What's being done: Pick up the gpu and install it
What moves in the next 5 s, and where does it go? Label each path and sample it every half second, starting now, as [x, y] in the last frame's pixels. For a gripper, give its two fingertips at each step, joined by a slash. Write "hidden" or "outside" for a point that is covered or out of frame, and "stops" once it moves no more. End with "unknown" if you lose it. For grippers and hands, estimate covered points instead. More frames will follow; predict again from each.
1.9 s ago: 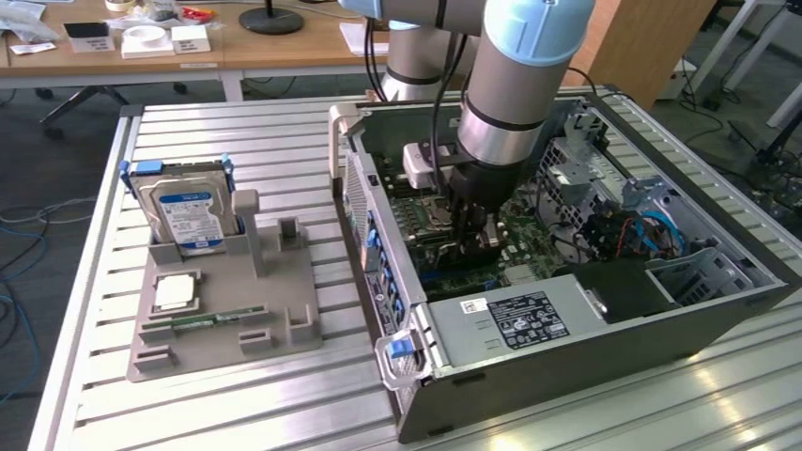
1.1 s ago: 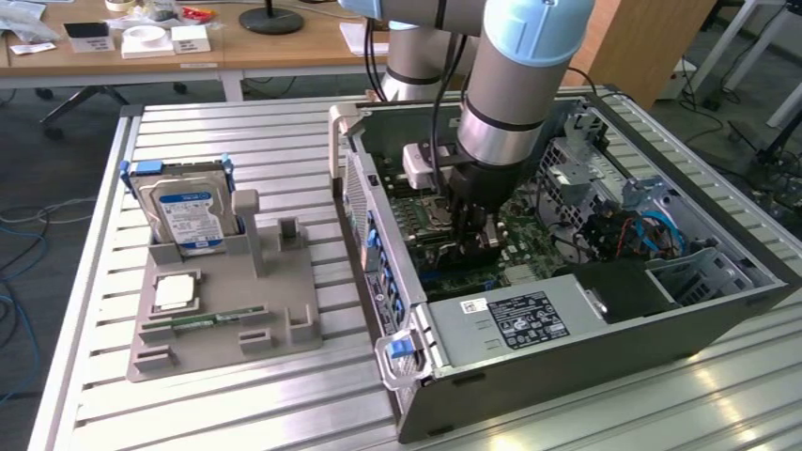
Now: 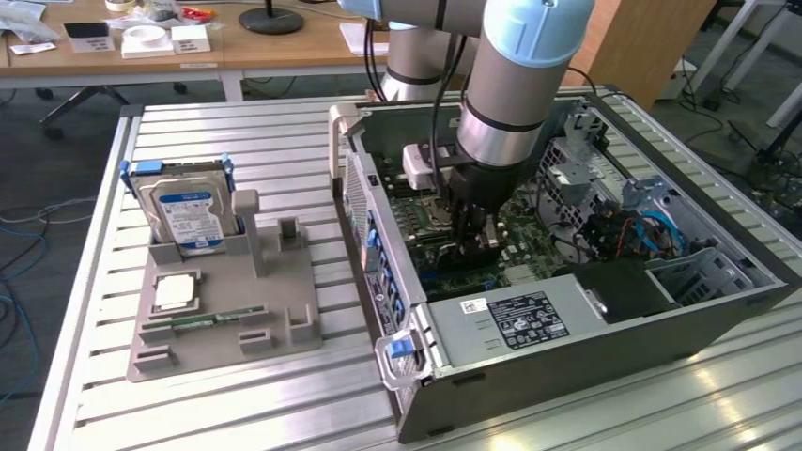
gripper: [454, 248]/[458, 259] [453, 246]/[459, 261] [452, 240]/[462, 265] [452, 238]/[462, 264] [454, 231]/[464, 257] [456, 224]/[467, 249] [459, 214]/[470, 240] [461, 206]/[473, 232] stops

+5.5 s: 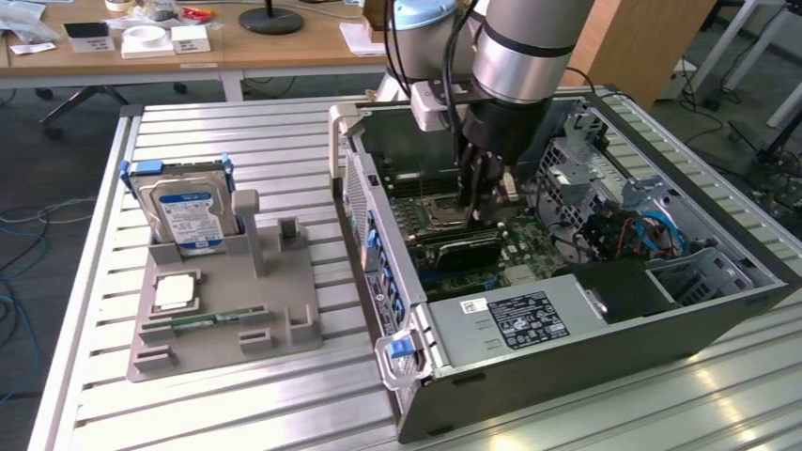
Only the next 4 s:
gripper: [463, 205]/[473, 228] [465, 212]/[470, 222] [467, 217]/[467, 217] stops

